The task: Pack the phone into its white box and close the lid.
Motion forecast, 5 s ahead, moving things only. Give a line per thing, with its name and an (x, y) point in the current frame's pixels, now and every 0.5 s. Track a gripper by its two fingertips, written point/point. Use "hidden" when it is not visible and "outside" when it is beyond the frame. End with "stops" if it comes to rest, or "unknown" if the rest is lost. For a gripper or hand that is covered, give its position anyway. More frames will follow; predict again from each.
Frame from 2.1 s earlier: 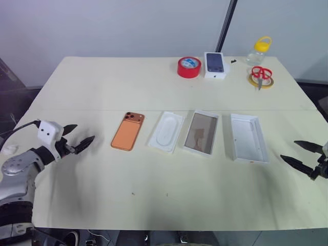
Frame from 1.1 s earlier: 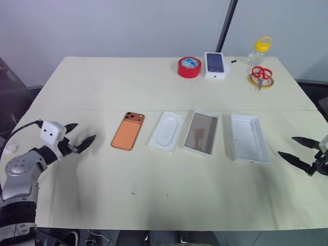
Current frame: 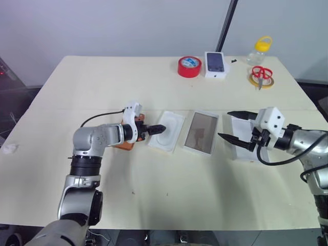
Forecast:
white insert tray: (167, 132) (168, 131) (169, 130) (167, 120) (167, 112) (176, 117) (181, 135) (184, 139) (187, 142) stops
white box base with brown interior: (201, 133) (201, 133) (201, 133) (201, 132) (198, 134) (189, 143) stops
left gripper: (166, 128)/(162, 130) (165, 131)/(161, 134) (162, 132)/(159, 135) (160, 122)/(157, 125) (159, 115)/(157, 118) (167, 120)/(165, 123) (173, 137)/(171, 140) (176, 139)/(173, 142) (162, 133)/(164, 137) (136, 124)/(144, 131) (133, 120)/(141, 128)
right gripper: (227, 113)/(217, 133) (225, 113)/(216, 134) (221, 114)/(212, 135) (207, 134)/(202, 145) (194, 152)/(192, 156) (194, 160)/(191, 166) (225, 144)/(219, 161) (225, 134)/(218, 151) (209, 132)/(205, 143) (188, 138)/(188, 140) (186, 149)/(186, 150)

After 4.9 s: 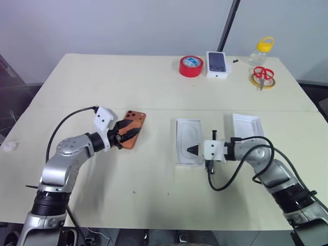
orange phone: (128, 131) (128, 131) (128, 131) (127, 128) (128, 128) (131, 128) (133, 127) (134, 124) (132, 121) (138, 124) (146, 127)
left gripper: (133, 120)/(141, 129) (134, 117)/(143, 124) (127, 117)/(132, 122) (117, 117)/(114, 120) (120, 126)/(117, 128) (128, 128)/(124, 130) (132, 128)/(128, 131) (136, 128)/(132, 130) (135, 125)/(132, 128) (143, 128)/(140, 131) (150, 131)/(147, 134)
right gripper: (187, 149)/(187, 150) (181, 148)/(181, 149) (175, 136)/(175, 138) (150, 117)/(150, 119) (139, 128)/(139, 130) (138, 131)/(138, 133) (139, 131)/(139, 133) (140, 131)/(140, 132) (142, 128)/(139, 134) (163, 143)/(163, 160) (184, 160)/(185, 171)

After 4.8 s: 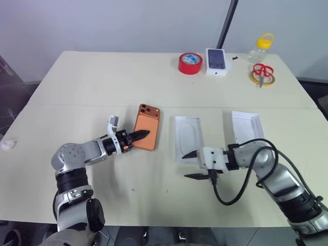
orange phone: (146, 127) (147, 126) (163, 115) (165, 120) (173, 131) (175, 133) (176, 134) (175, 136) (181, 137) (203, 141) (213, 142)
white insert tray: (190, 140) (190, 141) (177, 134) (175, 136) (175, 136) (175, 136) (175, 136) (175, 136) (181, 138) (203, 141) (213, 143)
white box base with brown interior: (190, 140) (190, 141) (177, 135) (175, 137) (175, 137) (175, 137) (175, 137) (175, 137) (181, 138) (203, 142) (213, 144)
left gripper: (150, 131)/(147, 134) (151, 130)/(148, 133) (167, 119)/(164, 122) (168, 125)/(165, 128) (176, 136)/(173, 138) (176, 135)/(172, 138) (174, 133)/(170, 136) (155, 124)/(153, 126) (165, 130)/(163, 132) (189, 137)/(187, 138) (198, 139)/(197, 141)
right gripper: (181, 158)/(183, 176) (186, 162)/(187, 166) (171, 151)/(170, 155) (167, 142)/(164, 161) (199, 132)/(195, 150) (197, 133)/(192, 149) (194, 132)/(190, 148) (193, 133)/(193, 137) (197, 136)/(197, 138) (217, 140)/(217, 141) (227, 140)/(227, 141)

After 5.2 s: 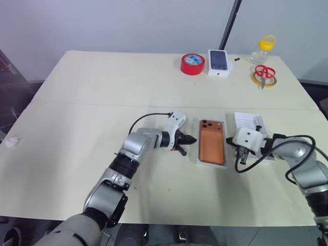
white box lid with orange phone picture: (253, 137) (258, 138) (260, 139) (262, 139) (261, 138) (260, 137) (257, 135) (226, 95) (188, 119) (194, 128) (208, 135)
left gripper: (197, 140)/(195, 141) (185, 128)/(185, 131) (167, 114)/(174, 125) (154, 114)/(160, 133) (154, 121)/(159, 142) (155, 127)/(159, 151) (155, 130)/(159, 154) (153, 122)/(161, 143) (159, 122)/(160, 124) (178, 130)/(179, 132) (200, 135)/(200, 137)
right gripper: (225, 139)/(225, 140) (233, 139)/(231, 142) (247, 127)/(236, 139) (249, 134)/(237, 144) (247, 135)/(238, 143) (246, 137)/(240, 142) (240, 135)/(240, 139) (217, 94)/(218, 96) (184, 117)/(185, 119) (194, 124)/(195, 126) (216, 129)/(218, 131)

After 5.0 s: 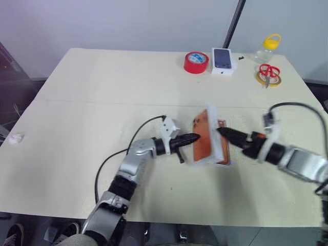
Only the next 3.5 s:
white box lid with orange phone picture: (208, 135) (209, 141) (214, 140) (220, 139) (223, 139) (223, 139) (223, 140) (219, 139)
left gripper: (200, 135)/(200, 137) (199, 136)/(199, 138) (196, 135)/(196, 136) (201, 134)/(202, 135) (205, 131)/(206, 133) (208, 126)/(209, 127) (205, 111)/(210, 117) (186, 103)/(198, 117)
right gripper: (216, 129)/(218, 131) (237, 129)/(238, 131) (236, 128)/(236, 130) (236, 130)/(237, 131) (237, 129)/(237, 130) (236, 126)/(236, 128) (232, 120)/(226, 124) (229, 115)/(213, 123)

